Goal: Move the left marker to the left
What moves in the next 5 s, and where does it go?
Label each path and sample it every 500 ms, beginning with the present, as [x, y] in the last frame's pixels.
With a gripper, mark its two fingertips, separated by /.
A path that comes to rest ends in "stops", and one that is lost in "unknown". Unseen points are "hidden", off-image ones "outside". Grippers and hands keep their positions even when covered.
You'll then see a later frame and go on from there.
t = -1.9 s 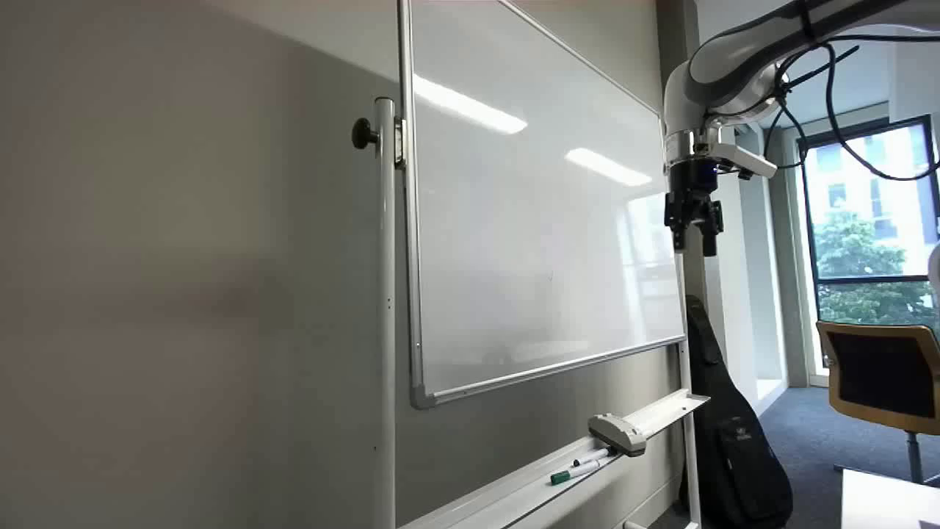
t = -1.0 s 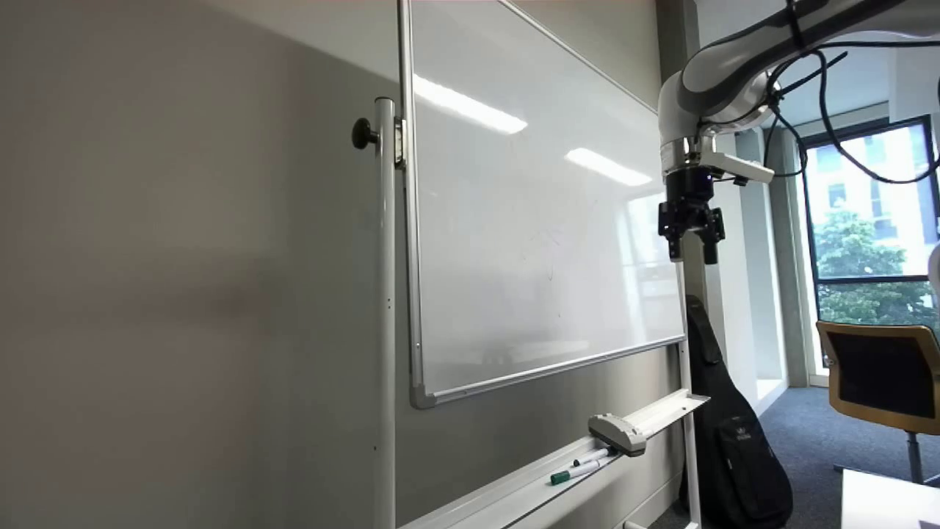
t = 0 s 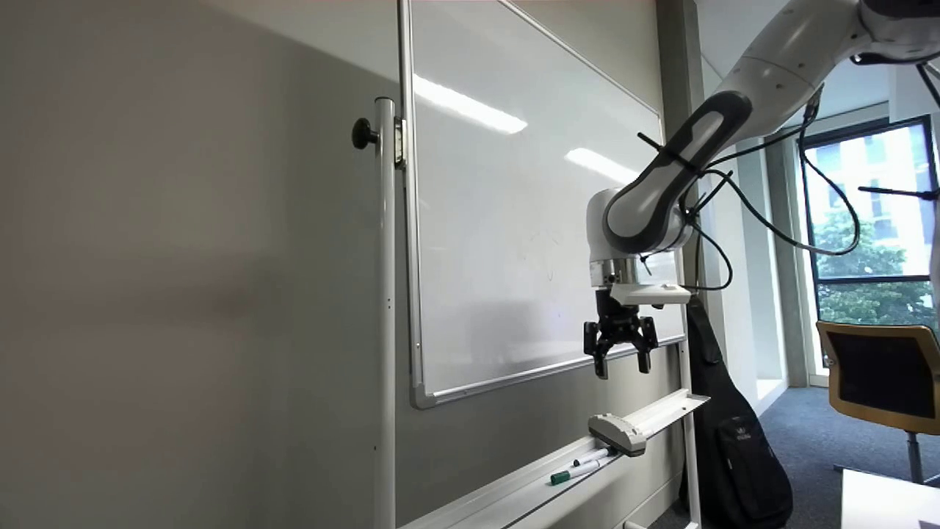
gripper: [643, 373]/[605, 379] [643, 374]/[605, 380] [643, 374]/[605, 380] [636, 406]/[592, 404] [613, 436]/[570, 423] [596, 439]/[558, 420] [596, 440]/[558, 421] [604, 463]/[571, 448] [595, 467]/[577, 458] [595, 460]/[569, 447] [599, 458]/[575, 445]

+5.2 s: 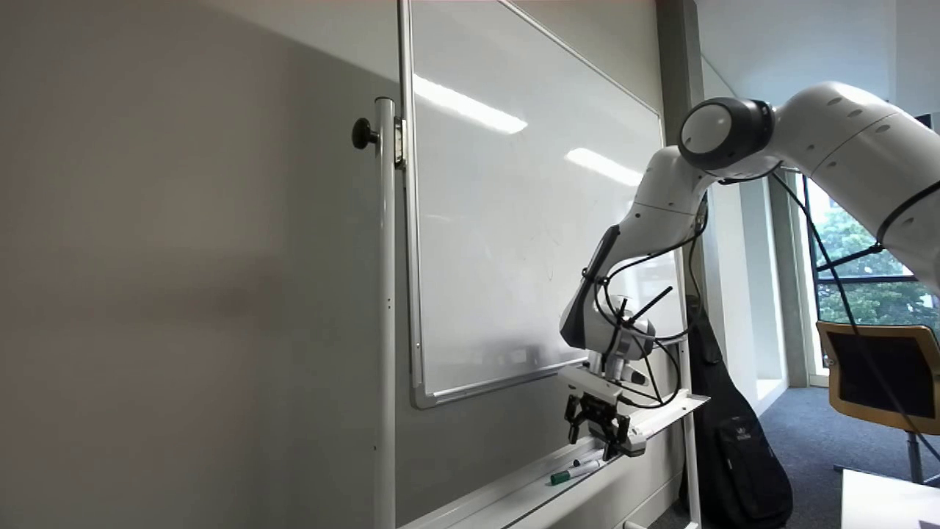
gripper: [606, 460]/[575, 444] [608, 460]/[573, 442] [608, 460]/[573, 442] [608, 460]/[573, 442] [608, 460]/[573, 442] [595, 455]/[564, 435] [590, 469]/[559, 448] [591, 483]/[562, 463] stops

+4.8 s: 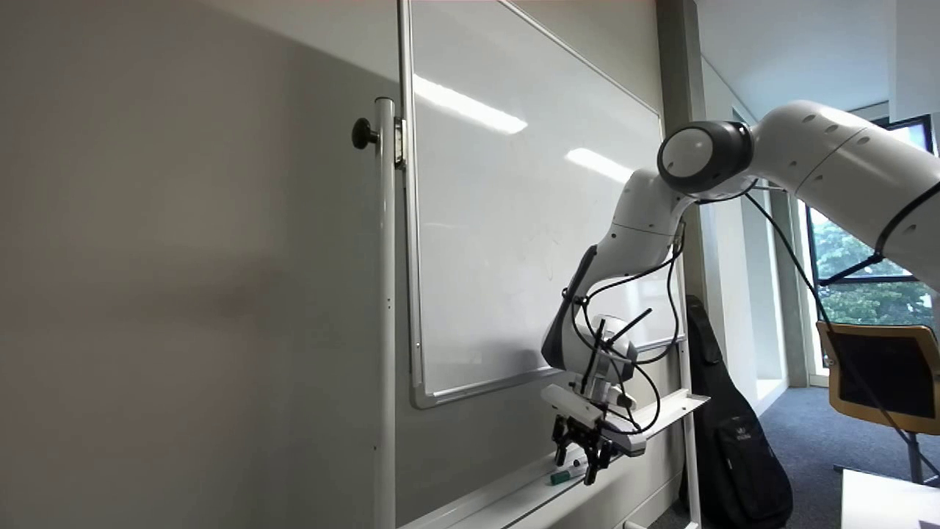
gripper: [588, 484]/[561, 466] [594, 484]/[561, 464] [599, 479]/[563, 462] [611, 474]/[574, 460] [615, 477]/[577, 464] [616, 477]/[578, 466] [619, 483]/[580, 473] [617, 484]/[579, 474] [612, 483]/[579, 475] [606, 482]/[579, 474] [593, 477]/[579, 473]

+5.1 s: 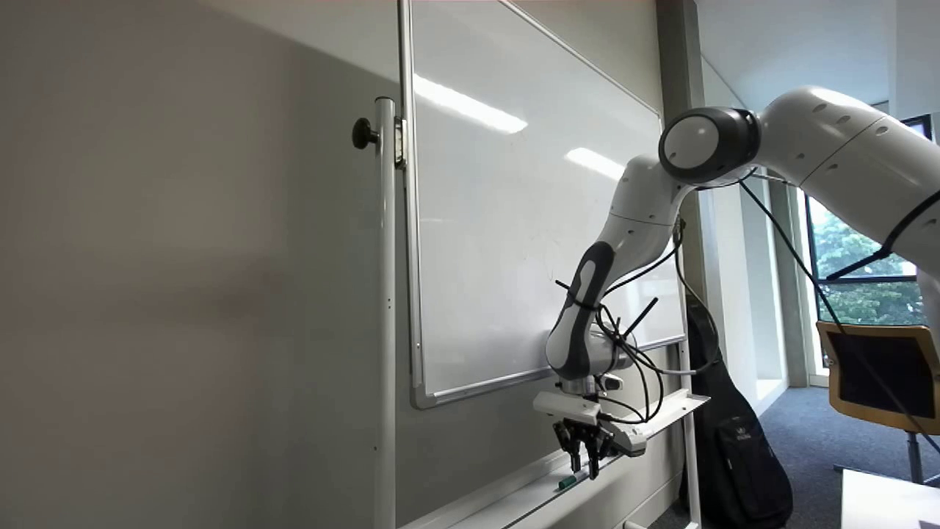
green-capped marker: [579, 476] [580, 475] [578, 469] [575, 464] [573, 458] [572, 452] [576, 436] [592, 420] [611, 419] [625, 420] [611, 438]
gripper: [594, 478]/[579, 473] [588, 475]/[580, 473] [588, 474]/[580, 472] [587, 473]/[579, 470] [579, 459]/[572, 455] [578, 452]/[571, 448] [583, 437]/[575, 433] [600, 420]/[592, 416] [626, 422]/[617, 419] [632, 421]/[623, 418] [620, 436]/[611, 433]

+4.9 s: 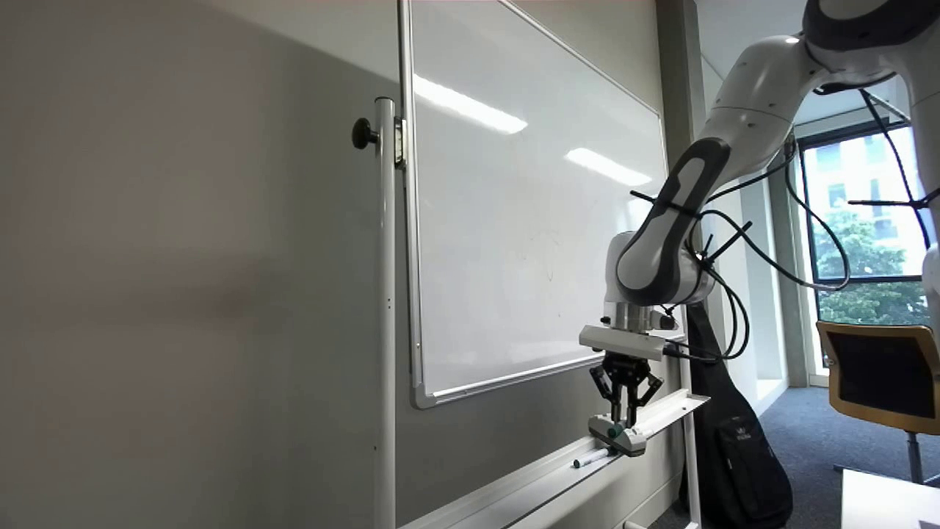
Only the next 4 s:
green-capped marker: [621, 426] [580, 471] [538, 503] [525, 507] [517, 507] stops
gripper: [628, 427]/[618, 425] [588, 472]/[578, 469] [543, 505]/[534, 502] [528, 503]/[520, 499] [532, 505]/[508, 491] [552, 490]/[515, 471] [597, 439]/[560, 421] [659, 410]/[619, 397] [674, 405]/[632, 393]

